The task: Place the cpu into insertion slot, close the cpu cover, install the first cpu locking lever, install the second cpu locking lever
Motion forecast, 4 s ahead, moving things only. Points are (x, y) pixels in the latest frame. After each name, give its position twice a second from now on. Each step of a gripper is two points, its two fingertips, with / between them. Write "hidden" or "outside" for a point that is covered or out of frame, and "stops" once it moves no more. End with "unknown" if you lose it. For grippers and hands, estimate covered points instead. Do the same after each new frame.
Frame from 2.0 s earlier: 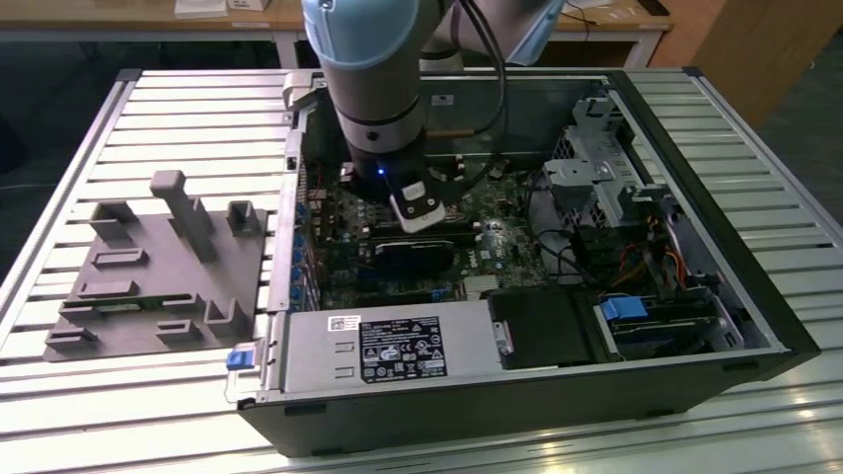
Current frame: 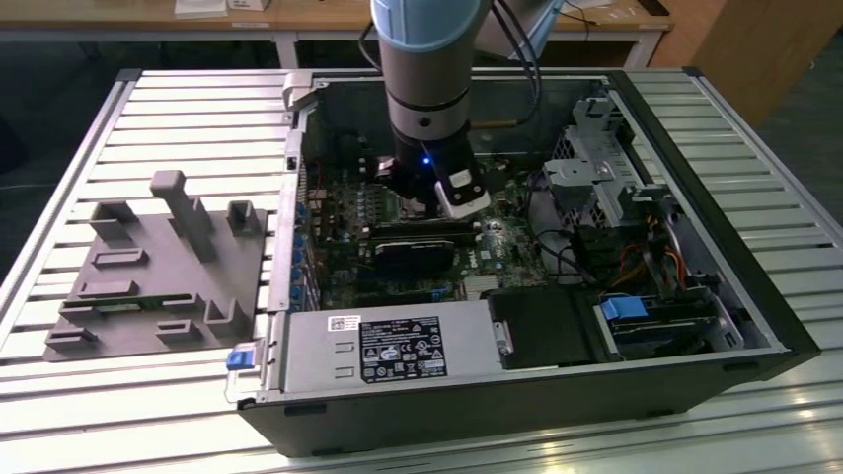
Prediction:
gripper: (432, 216)/(432, 216) (434, 212)/(434, 212) (434, 207)/(433, 207) (433, 202)/(433, 202) (432, 197)/(432, 197) (432, 194)/(432, 194) stops

